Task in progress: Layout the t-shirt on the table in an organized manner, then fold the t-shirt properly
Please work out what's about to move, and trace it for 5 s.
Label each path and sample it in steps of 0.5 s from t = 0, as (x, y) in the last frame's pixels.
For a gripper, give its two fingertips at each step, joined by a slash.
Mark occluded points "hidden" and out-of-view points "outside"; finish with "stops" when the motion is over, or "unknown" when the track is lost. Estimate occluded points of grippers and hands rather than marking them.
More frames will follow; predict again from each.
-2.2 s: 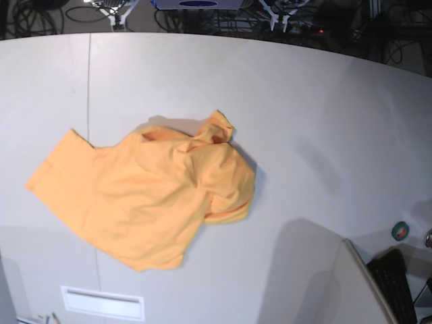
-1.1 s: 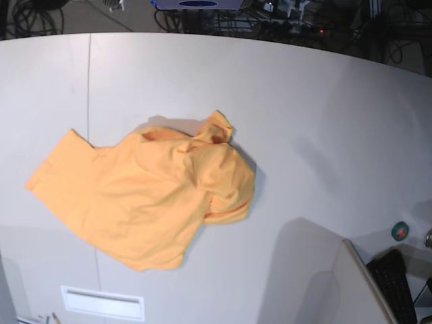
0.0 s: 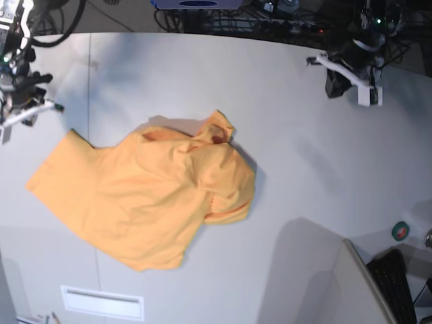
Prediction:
orange t-shirt: (147, 189) (147, 189) (147, 189) (140, 187) (132, 184) (131, 184) (148, 186) (174, 187) stops
robot's left gripper: (329, 95)/(329, 95) (282, 134)/(263, 136) (226, 137)/(209, 137) (268, 114)/(268, 114) (298, 120)/(298, 120) (213, 160)/(185, 159) (219, 180)/(217, 181) (270, 197)/(269, 197) (307, 197)/(276, 205) (301, 147)/(270, 151) (287, 151)/(256, 153)
robot's right gripper: (30, 125)/(30, 125) (48, 181)/(32, 169) (54, 170)/(42, 159) (24, 174)/(24, 173) (14, 184)/(14, 184) (19, 179)/(18, 178) (23, 169)/(22, 169) (56, 159)/(55, 159) (69, 178)/(56, 173) (114, 165)/(102, 164) (81, 181)/(68, 178)

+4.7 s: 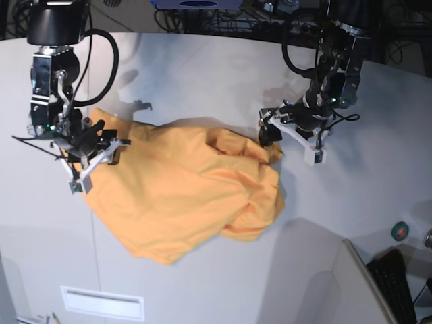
orange t-shirt: (175, 185) (173, 184) (173, 184) (172, 184) (171, 184) (175, 179) (172, 183) (170, 198) (161, 221) (154, 182) (163, 165)
robot's left gripper: (292, 140)/(261, 143) (290, 141)/(260, 144) (319, 152)/(289, 161) (293, 160)/(265, 171) (266, 163)/(265, 163) (312, 190)/(310, 190) (299, 214)/(297, 214) (290, 258)/(289, 259) outside (279, 167)/(277, 167) (303, 126)/(272, 119)
robot's right gripper: (115, 166)/(102, 165) (67, 184)/(48, 176) (84, 172)/(66, 165) (81, 165)/(81, 165) (81, 164)/(81, 164) (73, 170)/(72, 170) (56, 190)/(55, 190) (29, 225)/(28, 225) outside (32, 154)/(32, 154) (48, 127)/(47, 126)

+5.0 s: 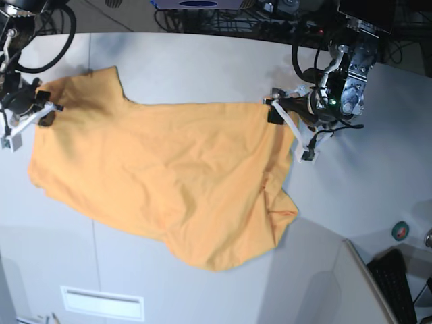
orange t-shirt: (163, 165) (165, 164) (165, 164) (166, 163) (167, 163) (167, 161) (167, 160) (167, 159) (167, 159) (166, 160) (159, 179)
robot's left gripper: (303, 126)/(272, 119) (332, 123)/(298, 131) (287, 128)/(273, 131) (298, 126)/(287, 129) (332, 102)/(308, 111) (315, 109)/(299, 116) (306, 109)/(306, 109) (310, 110)/(309, 110) (309, 110)/(309, 110) (310, 110)/(309, 111) (315, 219)/(315, 219)
robot's right gripper: (48, 127)/(47, 126) (48, 124)/(48, 124) (49, 124)/(48, 124) (49, 115)/(48, 115) (50, 116)/(49, 116) (50, 116)/(49, 115) (51, 100)/(50, 99) (34, 125)/(23, 113) (47, 116)/(38, 103) (46, 108)/(46, 107) (28, 191)/(28, 191)

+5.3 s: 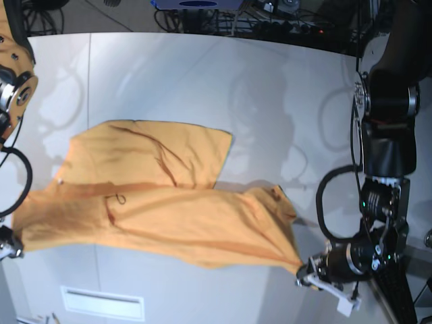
orange t-shirt: (152, 197) (118, 270) (166, 196) (165, 179) (174, 164) (182, 170) (184, 185) (184, 194) (186, 196) stops
robot's left gripper: (301, 278)/(301, 278) outside (330, 176)/(329, 176) (319, 134)/(318, 134) (322, 119)/(322, 119) (340, 126)/(339, 126) (329, 172)/(329, 173) (325, 188)/(325, 189) (330, 192)/(330, 192) (333, 194)/(329, 197) (366, 182)/(345, 200)
robot's right gripper: (18, 255)/(18, 255) outside (33, 144)/(33, 144) (43, 119)/(43, 119) (42, 102)/(42, 102) (35, 116)/(35, 116) (29, 156)/(29, 156) (42, 192)/(42, 192) (50, 194)/(50, 194) (50, 195)/(49, 194) (26, 183)/(12, 172)

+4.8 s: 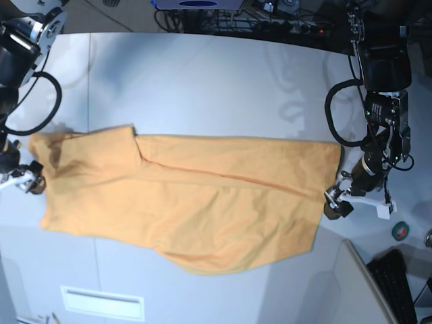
orange t-shirt: (186, 196) (186, 196) (186, 196) (186, 196) (186, 196) (186, 196) (186, 196) (177, 199) (168, 211) (159, 222) (153, 255)
robot's left gripper: (352, 200)/(330, 218) (359, 140)/(340, 154) (358, 136)/(341, 148) (358, 137)/(341, 149) (354, 130)/(339, 143) (350, 147)/(337, 163) (329, 159)/(326, 163) (323, 187)/(322, 188) (338, 263)/(337, 264) (334, 244)/(333, 245) (332, 311)/(331, 311)
robot's right gripper: (38, 197)/(24, 186) (27, 142)/(18, 126) (34, 149)/(29, 132) (35, 154)/(31, 137) (38, 143)/(37, 142) (38, 143)/(38, 142) (38, 143)/(37, 142) (17, 166)/(17, 165) outside outside outside

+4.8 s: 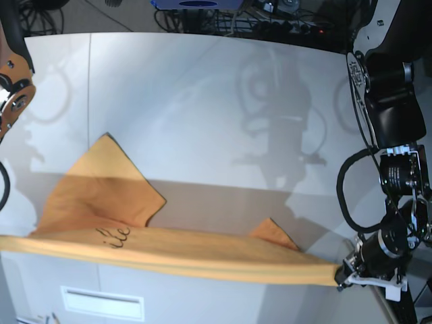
orange t-shirt: (155, 236) (150, 283) (145, 319) (159, 201) (165, 181) (171, 162) (179, 146) (186, 139) stops
robot's left gripper: (343, 281)/(342, 282) outside outside (312, 184)/(311, 184) (329, 135)/(328, 135) (335, 110)/(334, 110) (341, 98)/(341, 98) (348, 87)/(347, 87) (387, 85)/(368, 104) (370, 133)/(368, 134) (361, 137)/(361, 137)
robot's right gripper: outside outside outside (6, 149)/(5, 148) (22, 93)/(21, 93) (31, 63)/(30, 62) (35, 58)/(34, 57) (37, 56)/(36, 55) (31, 72)/(15, 64) (12, 165)/outside (42, 172)/(28, 164)

